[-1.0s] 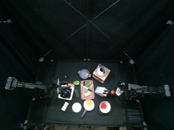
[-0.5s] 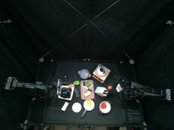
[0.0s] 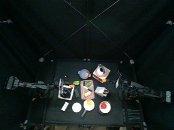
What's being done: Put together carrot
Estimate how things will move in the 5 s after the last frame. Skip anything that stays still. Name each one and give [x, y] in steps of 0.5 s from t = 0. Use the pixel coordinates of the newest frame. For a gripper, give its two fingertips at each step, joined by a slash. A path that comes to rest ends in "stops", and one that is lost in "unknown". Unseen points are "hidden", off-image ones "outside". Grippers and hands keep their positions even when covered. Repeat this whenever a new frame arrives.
toy carrot tip half: [72, 86] [74, 85] [79, 84] [83, 82] [86, 82] stops
toy carrot top half: [105, 81] [100, 81] [98, 82] [95, 81] [93, 81] [92, 81] [92, 81] stops
left gripper: [71, 85]/[71, 87] [73, 84]/[73, 87] [79, 82]/[79, 85] [83, 81]/[83, 84] [85, 80]/[86, 83] stops
right gripper: [106, 80]/[106, 81] [102, 81]/[102, 82] [100, 81]/[100, 82] [97, 81]/[97, 82] [95, 81]/[95, 82] [94, 81]/[94, 82] [93, 81]/[93, 82] stops

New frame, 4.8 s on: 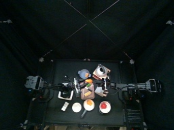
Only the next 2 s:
right gripper: [92, 81]/[92, 82] [92, 81]/[92, 82] [93, 81]/[94, 83] [94, 82]/[97, 84] [95, 82]/[98, 85]

